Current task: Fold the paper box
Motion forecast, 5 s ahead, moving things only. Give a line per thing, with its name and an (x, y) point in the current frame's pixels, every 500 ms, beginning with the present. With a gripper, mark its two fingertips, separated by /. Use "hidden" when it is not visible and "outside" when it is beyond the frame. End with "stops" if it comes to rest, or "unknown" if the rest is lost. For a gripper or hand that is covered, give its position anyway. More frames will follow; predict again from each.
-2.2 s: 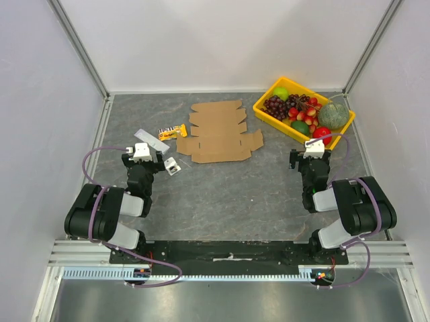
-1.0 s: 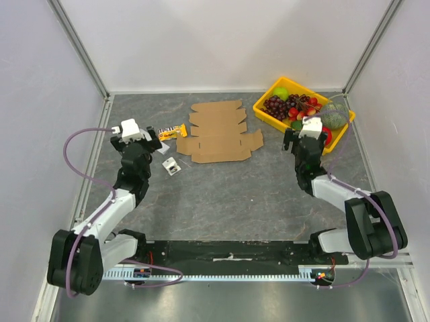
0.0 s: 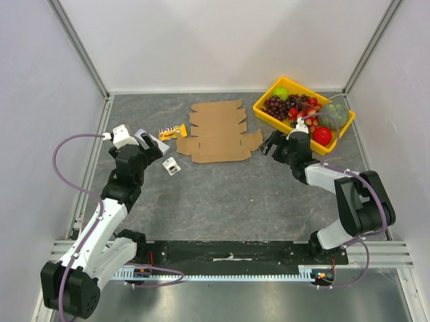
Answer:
brown cardboard box blank: (219, 133) (219, 133) (219, 133) (217, 132) (217, 133) (220, 132) (231, 125) (238, 120) (234, 143) (238, 146) (239, 144)
robot's left gripper: (135, 152)/(155, 142) (142, 150)/(161, 143) (143, 150)/(162, 143) (144, 150)/(163, 143) (145, 150)/(164, 143) (145, 150)/(164, 143) (150, 148)/(168, 142) (175, 98)/(191, 104) (192, 94)/(203, 110) (223, 112)/(233, 136) (235, 136)/(249, 161)
robot's right gripper: (260, 147)/(276, 153) (246, 151)/(258, 160) (239, 149)/(248, 157) (237, 149)/(241, 155) (236, 155)/(236, 156) (243, 149)/(243, 149) (254, 133)/(254, 133) (254, 119)/(254, 119) (256, 125)/(256, 125) (254, 120)/(254, 120) (252, 123)/(252, 123)

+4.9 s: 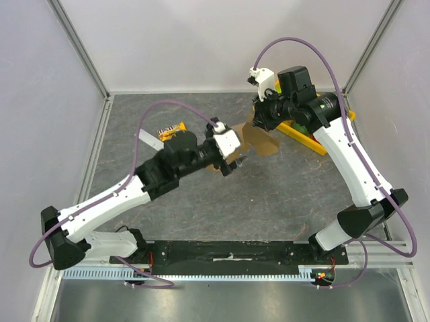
brown cardboard box blank: (241, 143) (236, 147) (235, 150) (236, 151) (237, 152) (238, 153) (242, 157) (246, 161) (246, 170) (241, 181) (238, 188)
robot's left gripper: (232, 130)/(246, 155) (231, 127)/(248, 145) (214, 110)/(231, 125) (220, 117)/(232, 132) (227, 118)/(233, 128) (231, 125)/(235, 131) (235, 129)/(235, 129) (236, 125)/(236, 125) (226, 140)/(226, 140) (216, 147)/(223, 151) (202, 146)/(212, 150)
robot's right gripper: (253, 123)/(253, 123) (251, 124)/(251, 124) (251, 124)/(251, 124) (251, 125)/(251, 125) (251, 126)/(251, 126) (251, 126)/(251, 126) (248, 128)/(254, 123) (254, 118)/(271, 107) (258, 116)/(277, 105) (261, 119)/(279, 111) (258, 141)/(274, 138)

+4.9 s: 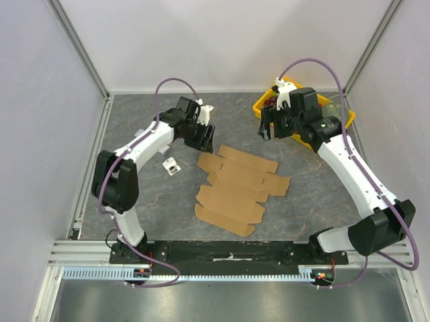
brown cardboard box blank: (238, 188) (238, 187) (237, 187) (237, 186) (238, 183) (238, 180) stops
robot's left gripper: (202, 148)/(212, 152) (226, 158)/(232, 163) (226, 192)/(226, 192) (226, 202)/(226, 202) (231, 200)/(231, 200) (232, 195)/(232, 195) (225, 190)/(229, 192) (215, 167)/(230, 173) (192, 149)/(210, 151) (191, 153)/(208, 156) (218, 176)/(224, 178)
robot's right gripper: (260, 132)/(277, 127) (254, 160)/(263, 159) (245, 168)/(245, 168) (243, 171)/(243, 171) (242, 165)/(242, 165) (245, 161)/(245, 161) (244, 159)/(249, 158) (251, 131)/(270, 130) (261, 127)/(281, 127) (265, 131)/(285, 132) (264, 137)/(282, 139)

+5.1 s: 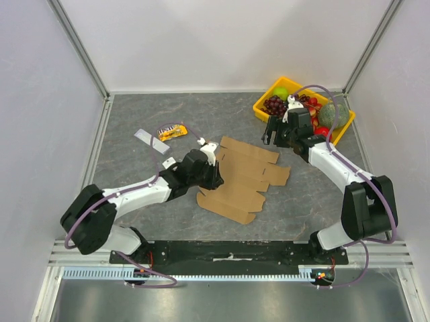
robot's left gripper: (221, 180)/(222, 181) (226, 187)/(226, 187) (227, 193)/(227, 193) (226, 192)/(226, 192) (221, 188)/(221, 188) (219, 188)/(219, 188) (219, 181)/(219, 181) (201, 162)/(201, 162) (195, 166)/(195, 166) (179, 162)/(179, 162) (170, 163)/(172, 162)
robot's right gripper: (264, 138)/(281, 140) (248, 156)/(248, 156) (244, 164)/(244, 164) (243, 162)/(243, 162) (244, 162)/(244, 162) (246, 160)/(246, 160) (257, 146)/(257, 146) (271, 145)/(271, 145) (269, 148)/(269, 148) (268, 151)/(268, 151) (266, 151)/(270, 151)

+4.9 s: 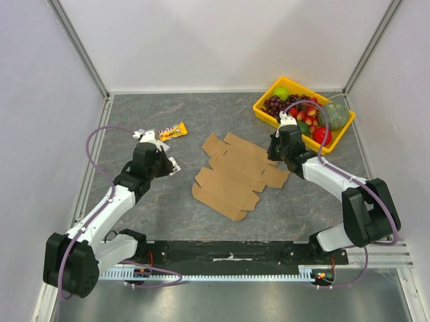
robot's left gripper: (171, 163)/(171, 163) (166, 163)/(184, 160) (168, 165)/(188, 162) (170, 164)/(189, 161) (191, 167)/(209, 169) (217, 172)/(223, 173) (223, 178)/(223, 178) (224, 183)/(224, 183) (225, 183)/(225, 183) (225, 183)/(225, 183) (219, 140)/(220, 140)
robot's right gripper: (269, 151)/(269, 151) (259, 152)/(276, 152) (262, 145)/(281, 146) (259, 142)/(279, 141) (251, 144)/(268, 140) (250, 143)/(264, 138) (248, 146)/(257, 143) (246, 149)/(254, 147) (249, 150)/(253, 149) (251, 151)/(251, 151) (243, 148)/(243, 148)

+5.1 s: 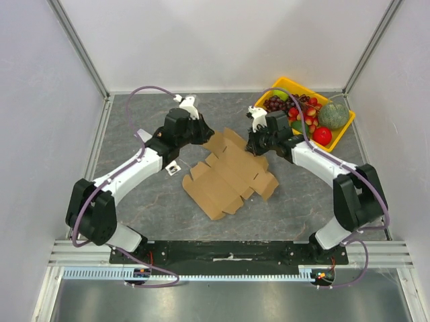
brown cardboard box blank: (230, 173) (234, 171) (236, 169) (234, 166) (238, 176) (237, 179) stops
robot's left gripper: (212, 132)/(213, 132) (202, 127)/(203, 127) (204, 130)/(204, 130) (204, 127)/(204, 127) (211, 124)/(211, 124) (219, 128)/(219, 128) (221, 133)/(221, 133) (224, 145)/(224, 145) (225, 147)/(225, 147) (231, 147)/(231, 147) (233, 146)/(233, 146)
robot's right gripper: (247, 149)/(247, 149) (255, 153)/(255, 153) (257, 145)/(257, 145) (252, 141)/(252, 141) (250, 153)/(250, 153) (247, 154)/(247, 154) (247, 155)/(247, 155) (248, 154)/(248, 154) (247, 155)/(247, 155) stops

